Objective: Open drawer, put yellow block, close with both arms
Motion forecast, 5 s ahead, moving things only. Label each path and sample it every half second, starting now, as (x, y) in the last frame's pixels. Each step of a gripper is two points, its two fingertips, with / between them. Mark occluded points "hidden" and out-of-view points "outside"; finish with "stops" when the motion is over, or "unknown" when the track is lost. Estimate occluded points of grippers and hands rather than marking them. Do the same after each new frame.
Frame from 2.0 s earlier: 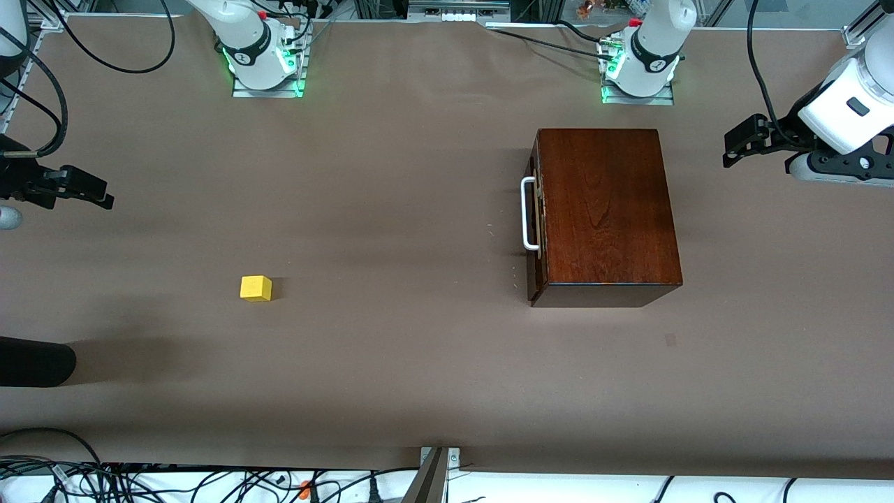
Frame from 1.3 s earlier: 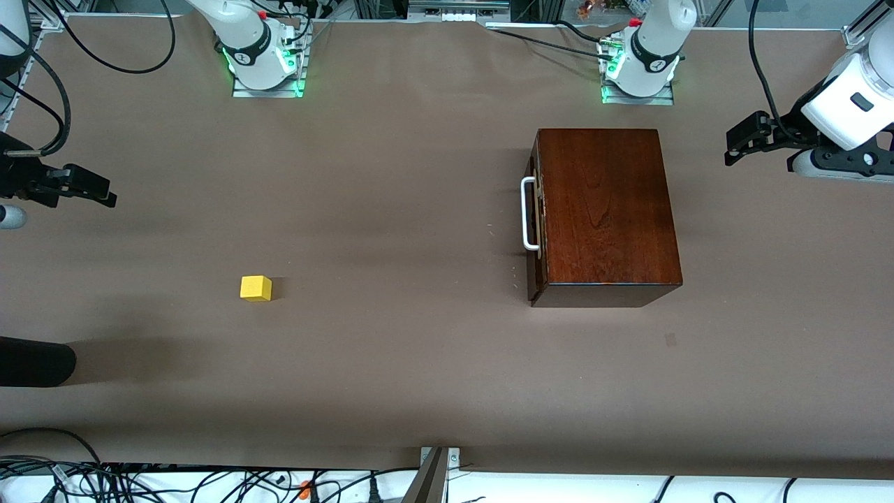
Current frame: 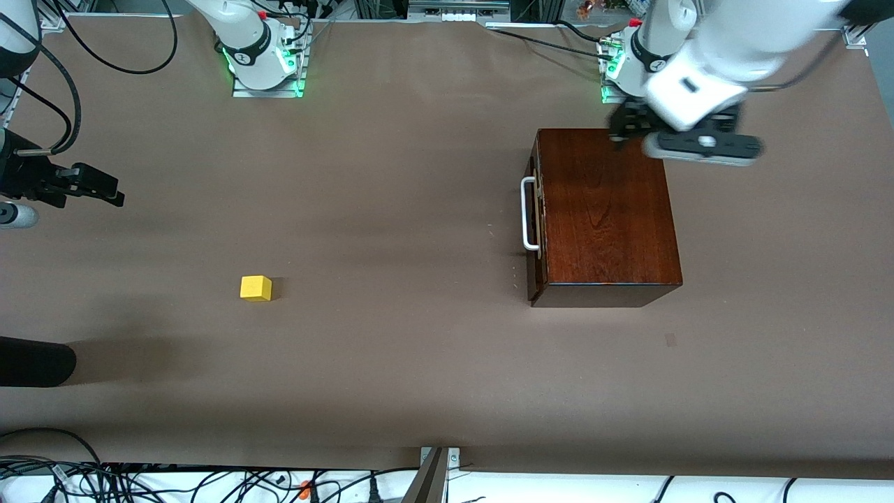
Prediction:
wooden drawer with white handle: (596, 217) (596, 217) (596, 217) (596, 217) (596, 217) (596, 217) (596, 217) (593, 217) (585, 217) (578, 217) (568, 217)
robot's left gripper: (619, 146)/(675, 152) (511, 136)/(563, 135) (481, 158)/(527, 157) (484, 190)/(526, 189) (487, 210)/(527, 207) (489, 215)/(528, 211) (488, 215)/(526, 211) (484, 214)/(522, 211) (476, 214)/(513, 210) (469, 214)/(506, 211) (460, 214)/(497, 211)

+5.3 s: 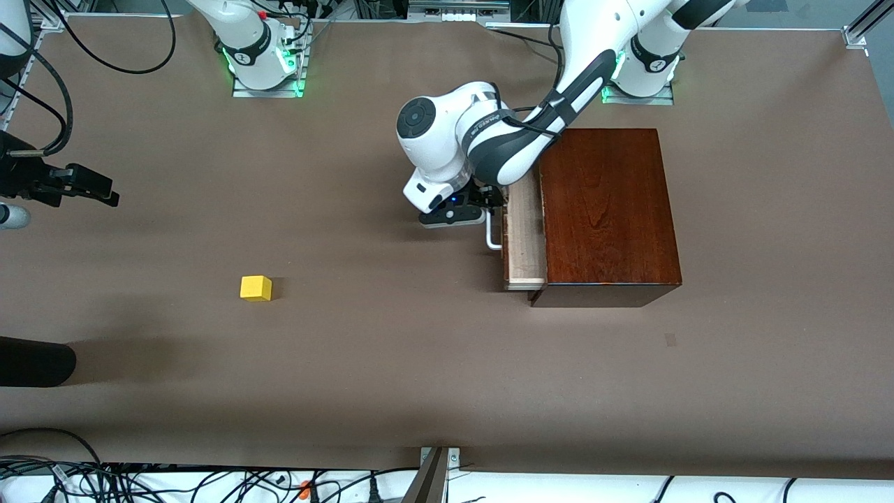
wooden drawer with white handle: (562, 217) (551, 217) (541, 217) (532, 217) stops
robot's left gripper: (452, 214)/(489, 211) (442, 216)/(480, 211) (435, 217)/(472, 211) (423, 217)/(461, 211) (410, 212)/(451, 206) (470, 197)/(519, 192) (535, 214)/(586, 206) (640, 202)/(695, 202) (715, 181)/(774, 187) (730, 176)/(789, 185) (733, 175)/(792, 184)
robot's right gripper: (62, 201)/(114, 201) (64, 203)/(115, 204) (70, 204)/(120, 204) (70, 204)/(120, 205) (67, 203)/(116, 205) (68, 201)/(117, 203) (77, 201)/(125, 202) (130, 226)/(174, 225) (204, 266)/(245, 263) (225, 281)/(263, 279) (240, 291)/(275, 289)

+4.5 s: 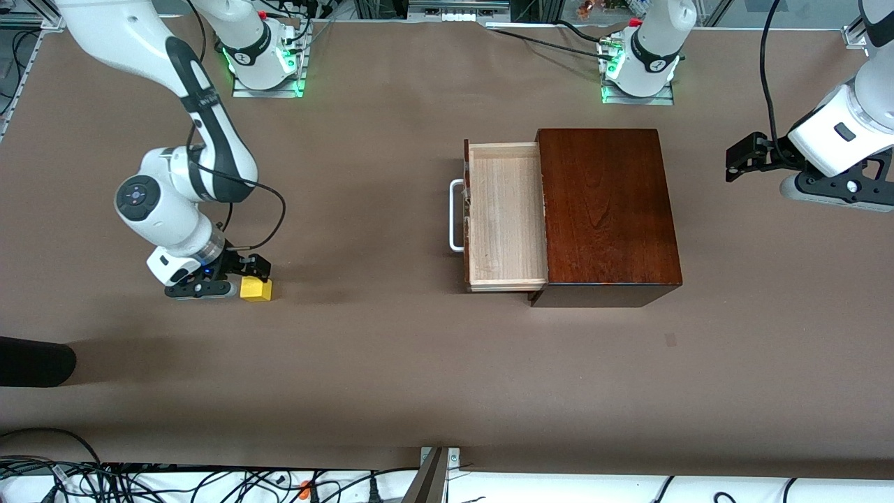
yellow block: (256, 288) (255, 288) (254, 288) (256, 283) (333, 246) (390, 220) (438, 198) (486, 176) (492, 183) stops
robot's right gripper: (225, 280)/(263, 278) (240, 291)/(275, 289) (244, 296)/(265, 294) (240, 290)/(264, 290) (320, 246)/(341, 258) (405, 190)/(419, 211) (465, 161)/(471, 185) (489, 159)/(492, 182) (486, 173)/(488, 195) (488, 170)/(492, 206) (428, 164)/(443, 205)

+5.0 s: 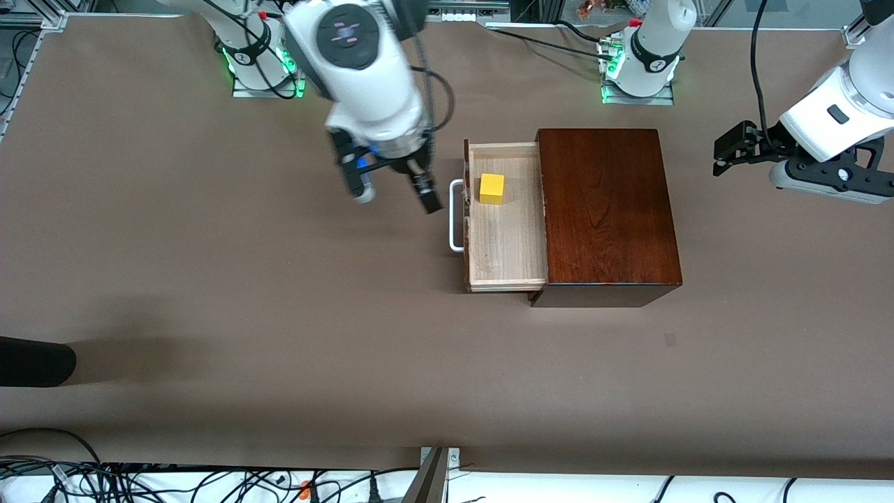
yellow block: (492, 189) (492, 189) (492, 189) (492, 189) (492, 189) (492, 189) (493, 189) (498, 189) (516, 189) (535, 189) hidden
wooden drawer with white handle: (525, 217) (525, 217) (525, 217) (525, 217) (525, 217) (525, 217) (525, 217) (530, 217) (550, 217) (573, 217) (592, 217)
robot's left gripper: (717, 170)/(776, 182) (663, 165)/(719, 184) (552, 146)/(597, 176) (477, 138)/(487, 182) (452, 154)/(443, 194) (450, 177)/(440, 214) (460, 187)/(450, 223) (465, 185)/(460, 222) (486, 187)/(485, 225) (507, 193)/(511, 232) (533, 201)/(540, 240)
robot's right gripper: (417, 164)/(434, 206) (278, 214)/(314, 244) (163, 235)/(204, 244) (110, 200)/(158, 200) (94, 188)/(143, 188) (83, 171)/(136, 171) (76, 171)/(130, 172) (76, 172)/(131, 172) stops

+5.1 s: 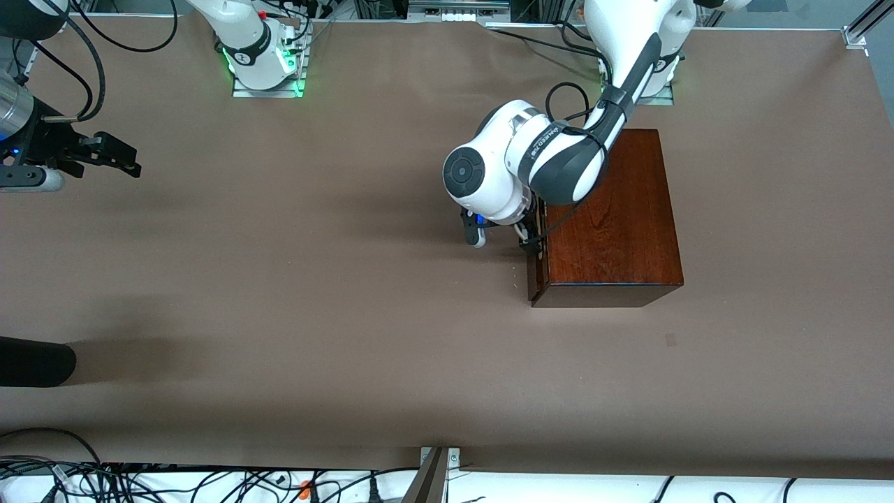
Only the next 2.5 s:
robot's left gripper: (532, 200)/(540, 240) (501, 187)/(516, 222) (472, 157)/(511, 177) (571, 147)/(631, 155) (681, 159)/(742, 163) (730, 155)/(788, 159)

